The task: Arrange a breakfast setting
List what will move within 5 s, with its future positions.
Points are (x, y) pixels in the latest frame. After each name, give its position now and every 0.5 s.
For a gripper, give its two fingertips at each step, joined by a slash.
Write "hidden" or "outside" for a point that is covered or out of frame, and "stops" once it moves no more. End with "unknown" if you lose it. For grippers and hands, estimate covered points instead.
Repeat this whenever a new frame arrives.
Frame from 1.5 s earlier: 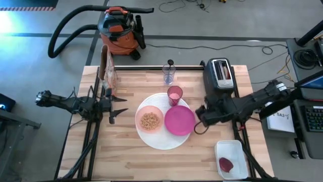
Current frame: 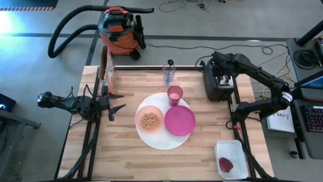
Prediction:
bagel half: (226, 73) (226, 73) (226, 73) (226, 73) (226, 73) (226, 73) (226, 73) (226, 73) (219, 73) (213, 73) (206, 73)
robot's right gripper: (224, 69)/(231, 68) (224, 69)/(229, 68) (223, 70)/(226, 70) (222, 70)/(224, 69) (221, 68)/(224, 67) (222, 68)/(224, 67) (223, 70)/(225, 70) (223, 71)/(225, 71) (223, 66)/(223, 65) (226, 55)/(226, 55) (209, 65)/(209, 65)

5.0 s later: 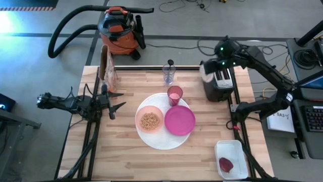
bagel half: (206, 73) (197, 90) (189, 106) (183, 116) stops
robot's left gripper: (124, 95)/(126, 102) (124, 95)/(126, 102) (124, 95)/(126, 102) (124, 95)/(126, 102) (124, 95)/(126, 102) (124, 95)/(126, 102) (125, 96)/(127, 103) (126, 99)/(127, 107) (127, 102)/(127, 110) (129, 105)/(128, 112) (129, 104)/(129, 112)
robot's right gripper: (209, 65)/(209, 65) (198, 90)/(199, 90) (188, 105)/(188, 105) (184, 110)/(184, 110) (183, 112)/(184, 111) (192, 113)/(194, 112) (205, 137)/(210, 136) (217, 161)/(226, 159) (221, 176)/(229, 168) (224, 171)/(231, 162) (223, 172)/(230, 164)

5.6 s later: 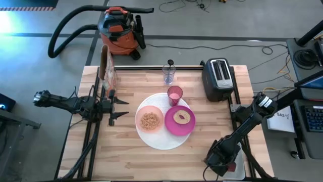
dark red apple: (230, 165) (230, 167) (221, 159) (201, 139) (186, 121) (172, 117) (158, 121) (151, 119) (150, 118) (151, 120) (151, 121)
robot's left gripper: (129, 104)/(129, 112) (130, 104)/(129, 111) (129, 103)/(129, 111) (129, 103)/(129, 111) (130, 102)/(129, 110) (133, 108)/(132, 115) (135, 110)/(134, 118) (139, 111)/(138, 119) (144, 113)/(143, 121) (149, 118)/(146, 126) (148, 117)/(145, 125)
robot's right gripper: (230, 173)/(234, 166) (231, 175)/(235, 168) (221, 167)/(227, 162) (200, 146)/(205, 141) (184, 122)/(187, 114) (171, 121)/(174, 113) (156, 126)/(158, 117) (151, 123)/(152, 114) stops

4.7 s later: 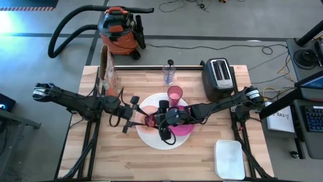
dark red apple: (151, 121) (150, 120) (150, 120) (150, 119) (146, 117) (146, 117) (146, 116) (146, 109) (146, 96) (146, 91) (145, 88)
robot's left gripper: (149, 118)/(146, 126) (148, 118)/(145, 126) (147, 119)/(143, 127) (148, 116)/(144, 127) (150, 113)/(145, 126) (151, 112)/(148, 123) (150, 112)/(148, 121) (149, 107)/(148, 116) (149, 90)/(150, 97) (150, 87)/(149, 93) (150, 86)/(147, 91)
robot's right gripper: (151, 122)/(150, 112) (151, 121)/(151, 112) (151, 122)/(151, 112) (150, 119)/(150, 110) (148, 118)/(148, 109) (147, 119)/(147, 110) (150, 120)/(150, 110) (159, 110)/(161, 101) (180, 98)/(185, 91) (187, 96)/(193, 90) (186, 97)/(192, 91)

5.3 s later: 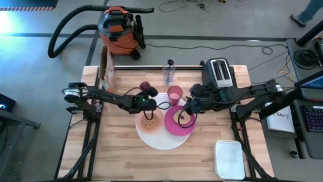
dark red apple: (145, 87) (148, 89) (150, 91) (152, 92) (156, 91) (160, 90) stops
robot's left gripper: (151, 88)/(146, 91) (154, 89)/(149, 92) (155, 91)/(150, 94) (156, 94)/(150, 97) (158, 94)/(152, 96) (159, 94)/(152, 97) (159, 92)/(152, 96) (161, 91)/(154, 97) (160, 83)/(158, 93) (158, 83)/(164, 91) (155, 85)/(164, 87)

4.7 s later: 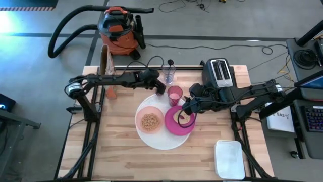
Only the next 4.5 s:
dark red apple: (160, 89) (159, 89) (159, 90) (160, 89) (162, 88) (163, 87) (160, 90) (157, 94) (156, 98) (157, 99)
robot's left gripper: (157, 82)/(165, 87) (155, 85)/(164, 86) (155, 89)/(164, 90) (156, 88)/(163, 89) (158, 89)/(163, 90) (162, 86)/(166, 89) (160, 88)/(162, 92) (156, 92)/(158, 98) (157, 95)/(158, 101) (158, 96)/(159, 102)

